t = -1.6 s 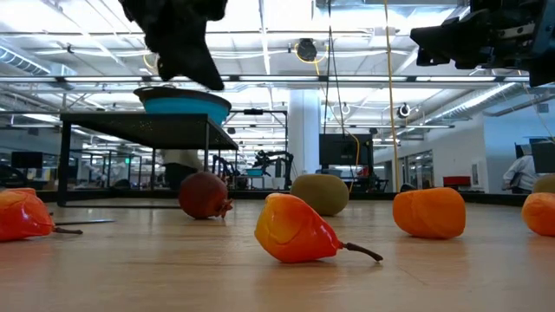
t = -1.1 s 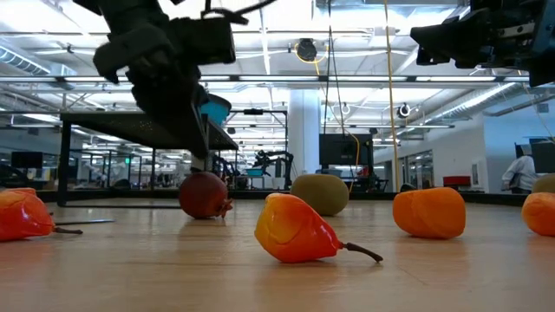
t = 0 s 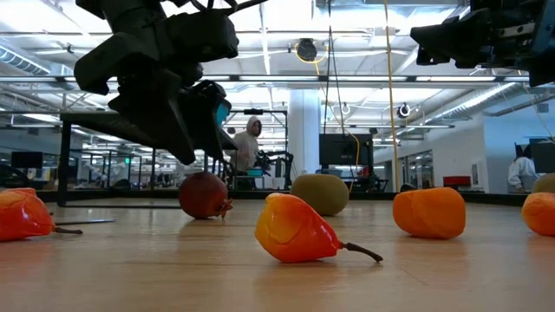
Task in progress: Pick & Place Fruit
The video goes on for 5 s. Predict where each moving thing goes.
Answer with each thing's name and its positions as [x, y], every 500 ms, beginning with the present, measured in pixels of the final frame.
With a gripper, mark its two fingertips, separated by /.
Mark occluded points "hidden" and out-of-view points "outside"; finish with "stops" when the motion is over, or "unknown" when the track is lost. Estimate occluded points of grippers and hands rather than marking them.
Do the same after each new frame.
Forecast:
dark red pomegranate: [205, 195] [209, 194] [213, 193] [219, 180] [228, 124] [237, 67] [241, 40] [242, 34] [243, 33] [244, 39] [226, 16]
robot's left gripper: [222, 160]/[194, 163] [224, 198]/[196, 211] [226, 199]/[207, 209] [239, 189]/[223, 197] [260, 117]/[249, 124] [254, 68]/[246, 73] [248, 33]/[242, 34] [248, 32]/[243, 32] [250, 45]/[250, 44] [248, 44]/[250, 41] [227, 23]/[236, 14]
robot's right gripper: [412, 31]/[412, 31] [412, 31]/[412, 31] [412, 31]/[412, 31] [412, 31]/[412, 31] [412, 31]/[412, 31] [412, 32]/[412, 32] [412, 32]/[412, 32] [412, 32]/[412, 32] [404, 36]/[404, 36] [427, 26]/[427, 26] [432, 36]/[432, 36]

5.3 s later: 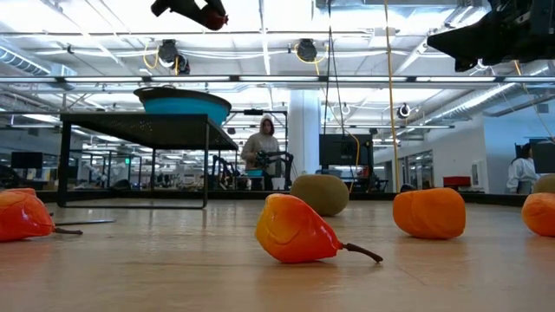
dark red pomegranate: [213, 17] [210, 23] [207, 42] [204, 59] hidden hidden hidden hidden hidden hidden hidden
robot's left gripper: [214, 26]/[225, 16] [210, 33]/[222, 20] [204, 36]/[215, 28] [202, 68]/[214, 68] [196, 103]/[208, 103] [184, 112]/[196, 114] [183, 113]/[195, 115] [181, 112]/[196, 115] [181, 106]/[195, 109] [186, 74]/[199, 72] [209, 52]/[214, 49]

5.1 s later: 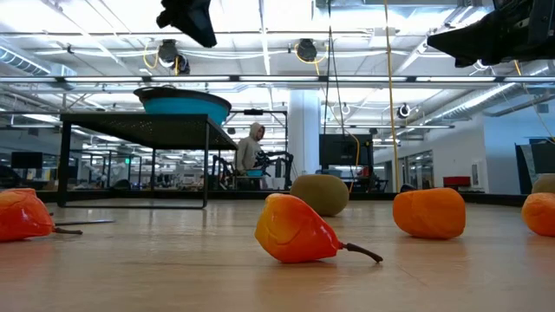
robot's left gripper: [212, 48]/[216, 45] [233, 20]/[233, 20] [244, 43]/[244, 42] [243, 57]/[243, 57] [229, 63]/[229, 62] [193, 62]/[192, 61] [169, 48]/[168, 47] [166, 46]/[165, 45] [166, 46]/[165, 44] [168, 41]/[167, 40] [168, 41]/[167, 40]
robot's right gripper: [429, 42]/[429, 42] [430, 42]/[430, 42] [430, 42]/[430, 42] [431, 45]/[431, 45] [425, 54]/[425, 54] [407, 75]/[407, 75] [404, 86]/[404, 86] [453, 133]/[453, 133] [483, 140]/[483, 140] [507, 138]/[499, 136] [538, 141]/[489, 131]

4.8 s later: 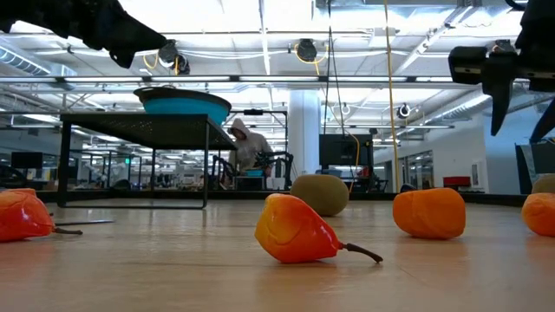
brown kiwi: [552, 191] [552, 191] [552, 191] [552, 191] [552, 191] [550, 191] [548, 191] [532, 188] [498, 168] [430, 92] hidden
robot's right gripper: [528, 140]/[493, 133] outside/[513, 143] outside outside/[550, 171] outside/[544, 174] outside/[533, 186] outside/[530, 185] outside/[533, 185] [506, 172]/[474, 159] [433, 108]/[420, 92] [401, 8]/[400, 4]

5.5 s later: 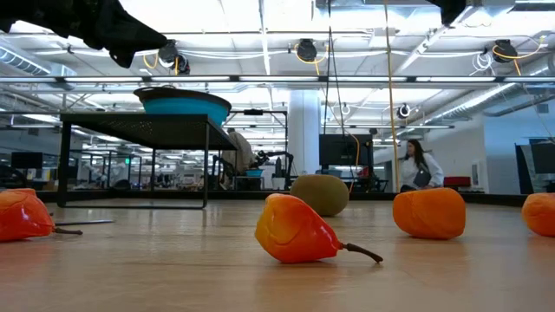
brown kiwi: hidden hidden hidden hidden [373, 3] [347, 20] [327, 30] [325, 11] [324, 4] stops
robot's left gripper: [168, 41]/[167, 39] [168, 41]/[167, 40] [168, 41]/[167, 40] [168, 41]/[167, 39] [169, 38]/[168, 36] [180, 10]/[179, 8] [212, 15]/outside [260, 3]/outside outside outside outside
robot's right gripper: outside outside outside outside outside/[374, 10] [352, 49]/[350, 55] [336, 31]/[337, 35] outside/[332, 9] outside/[332, 10] stops

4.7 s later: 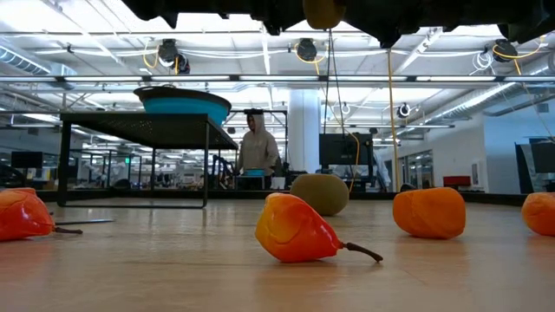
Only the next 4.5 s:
brown kiwi: [324, 5] [324, 7] [315, 33] [284, 44] [249, 51] [219, 58] [206, 64] [194, 70] [195, 85] [195, 92]
robot's left gripper: outside outside [329, 30]/[334, 20] [297, 54]/[309, 57] [255, 52]/[267, 58] [215, 55]/[228, 60] [201, 82]/[213, 82] [196, 77]/[206, 74] [203, 93]/[212, 88] [200, 100]/[210, 95]
robot's right gripper: outside/[332, 11] [334, 2]/[332, 15] [334, 28]/[334, 46] [346, 76]/[344, 89] [349, 91]/[348, 92] stops

